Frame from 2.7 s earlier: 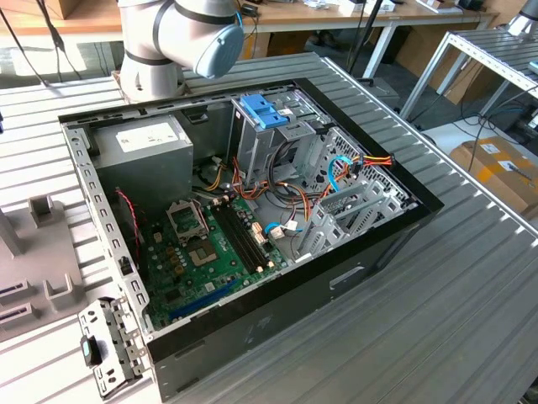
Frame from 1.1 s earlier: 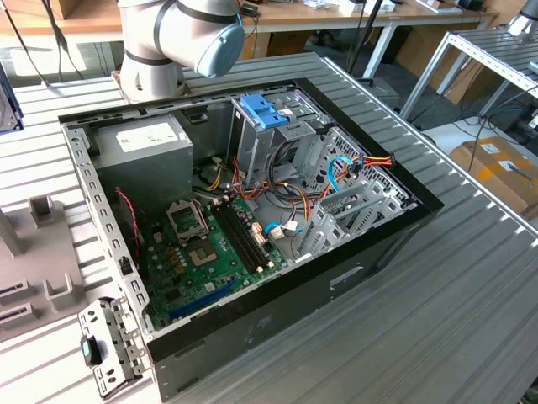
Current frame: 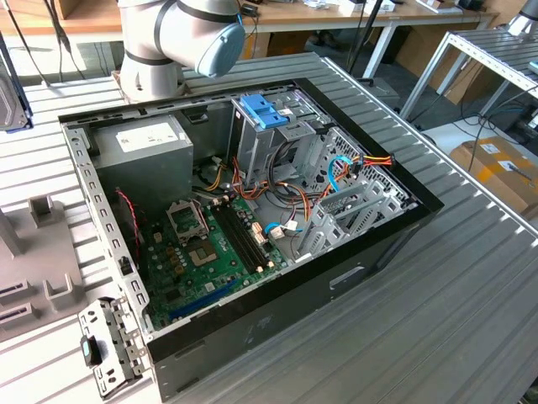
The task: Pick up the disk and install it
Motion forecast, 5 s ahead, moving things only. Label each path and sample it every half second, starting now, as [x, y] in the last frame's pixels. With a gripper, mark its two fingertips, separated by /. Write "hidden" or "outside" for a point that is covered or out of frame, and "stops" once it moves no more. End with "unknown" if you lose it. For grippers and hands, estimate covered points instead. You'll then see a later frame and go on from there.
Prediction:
hard disk in blue caddy: [0, 66] [0, 65] [0, 64] [0, 64] [0, 63] [0, 63] [0, 63] [1, 62] [5, 61] [8, 61] [14, 60]

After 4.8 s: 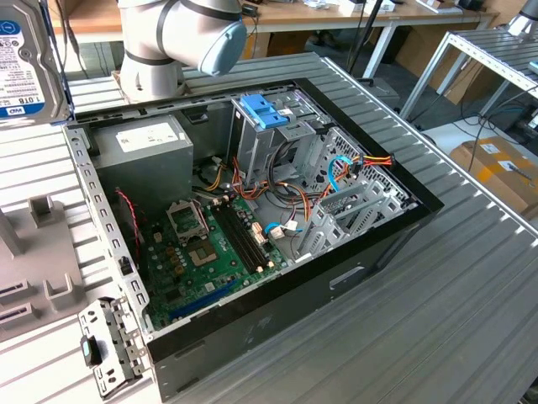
hard disk in blue caddy: [12, 61] [18, 60] [23, 59] [29, 59] [34, 58] [40, 58] [45, 57] [51, 57] [55, 56] [60, 56] [64, 55]
gripper: outside outside outside outside outside [4, 44]/[6, 57] [11, 43]/[14, 56] [17, 43]/[20, 55] [23, 42]/[26, 55] [29, 42]/[32, 54] [34, 41]/[37, 54]

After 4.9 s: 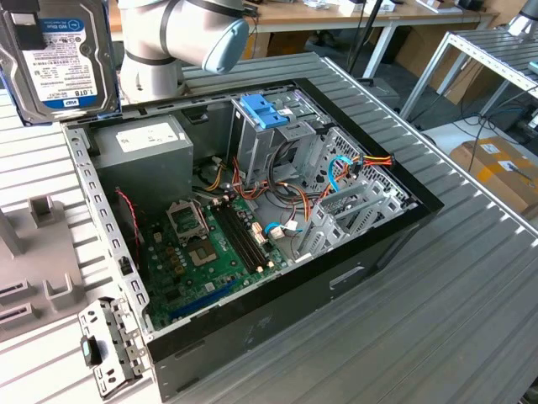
hard disk in blue caddy: [63, 56] [67, 55] [72, 54] [77, 54] [83, 54] [89, 53] [94, 53] [98, 52] [103, 52] [107, 51] [113, 50]
gripper: [33, 41]/[36, 54] [38, 41]/[41, 53] [43, 40]/[46, 53] [47, 40]/[51, 52] [53, 40]/[57, 52] [61, 39]/[65, 51] [66, 38]/[71, 50] [72, 38]/[77, 49] [77, 37]/[82, 49] [82, 37]/[88, 48] [89, 36]/[94, 48]

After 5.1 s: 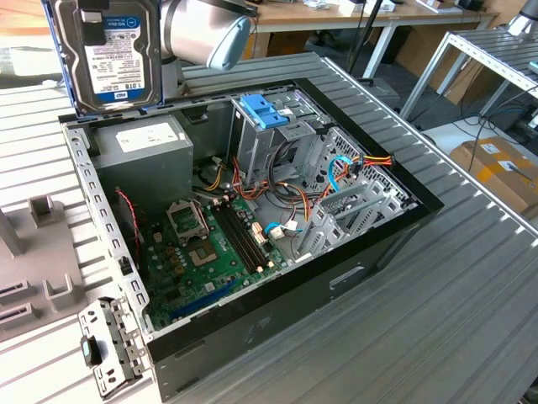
hard disk in blue caddy: [113, 50] [119, 50] [124, 49] [129, 49] [131, 50] [132, 51] [134, 52] [135, 53] [137, 53] stops
gripper: [90, 36]/[95, 48] [95, 36]/[100, 47] [101, 35]/[107, 46] [107, 35]/[113, 46] [109, 35]/[116, 47] [111, 36]/[117, 48] [113, 38]/[119, 50] [114, 39]/[121, 51] [116, 40]/[123, 52] stops

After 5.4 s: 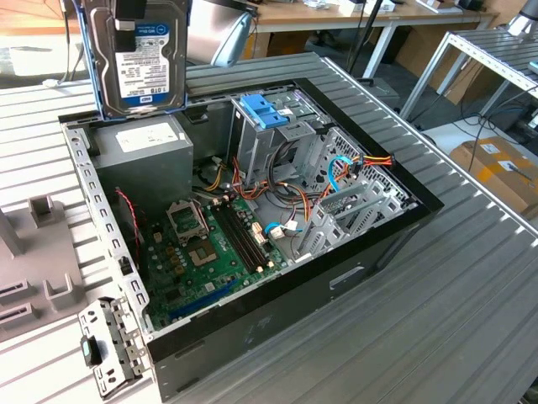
hard disk in blue caddy: [140, 55] [142, 55] [144, 55] [145, 55] [147, 55] [148, 55] [150, 56] [152, 56] [153, 56] stops
gripper: [120, 41]/[126, 53] [121, 41]/[128, 53] [123, 41]/[130, 53] [125, 41]/[132, 54] [126, 42]/[133, 54] [128, 42]/[135, 54] [130, 42]/[137, 54] [132, 42]/[139, 54] [133, 42]/[140, 54] stops

